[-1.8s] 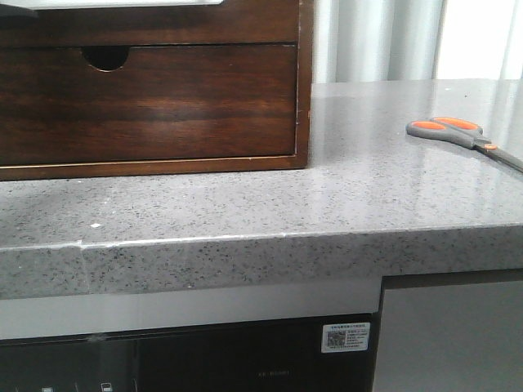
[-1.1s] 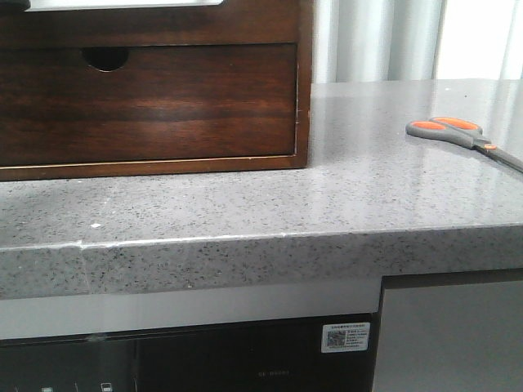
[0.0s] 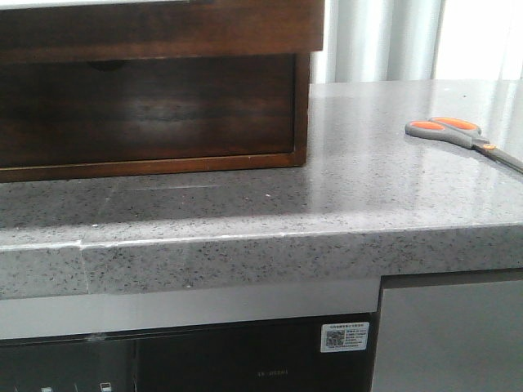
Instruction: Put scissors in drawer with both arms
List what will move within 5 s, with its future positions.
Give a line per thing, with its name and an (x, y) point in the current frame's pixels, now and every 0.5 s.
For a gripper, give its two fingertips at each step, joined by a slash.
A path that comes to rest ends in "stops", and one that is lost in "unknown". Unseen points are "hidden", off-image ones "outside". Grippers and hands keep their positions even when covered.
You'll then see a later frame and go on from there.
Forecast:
right gripper: outside outside outside outside outside (456, 119)/(512, 116) (445, 148)/(498, 145) (460, 149)/(488, 147) outside outside outside

